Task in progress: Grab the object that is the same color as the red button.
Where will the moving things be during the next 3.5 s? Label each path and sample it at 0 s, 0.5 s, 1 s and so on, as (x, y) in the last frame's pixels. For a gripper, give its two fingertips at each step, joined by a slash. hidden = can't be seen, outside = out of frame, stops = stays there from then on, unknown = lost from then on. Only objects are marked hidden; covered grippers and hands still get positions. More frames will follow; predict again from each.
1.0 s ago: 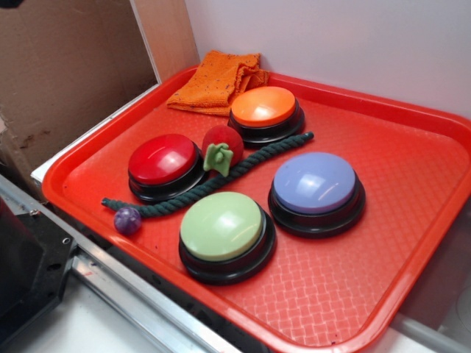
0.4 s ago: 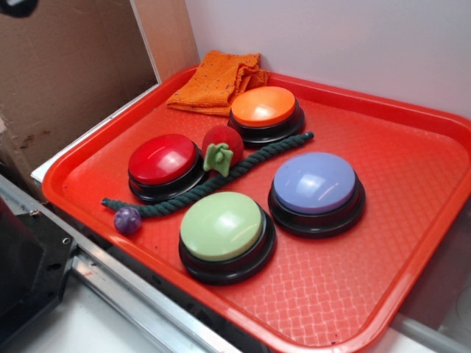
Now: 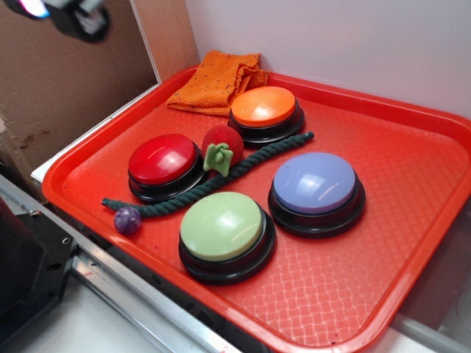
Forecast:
red plush strawberry: (222, 149) (222, 149) (222, 149) (222, 149) (224, 146) (223, 141) (218, 136) (200, 90)
robot's right gripper: (57, 15)/(102, 32) (142, 65)/(188, 76) (182, 103)/(231, 117) (200, 128)/(247, 149) (221, 129)/(266, 152) (229, 130)/(272, 151) (232, 132)/(259, 145) (207, 85)/(233, 95)

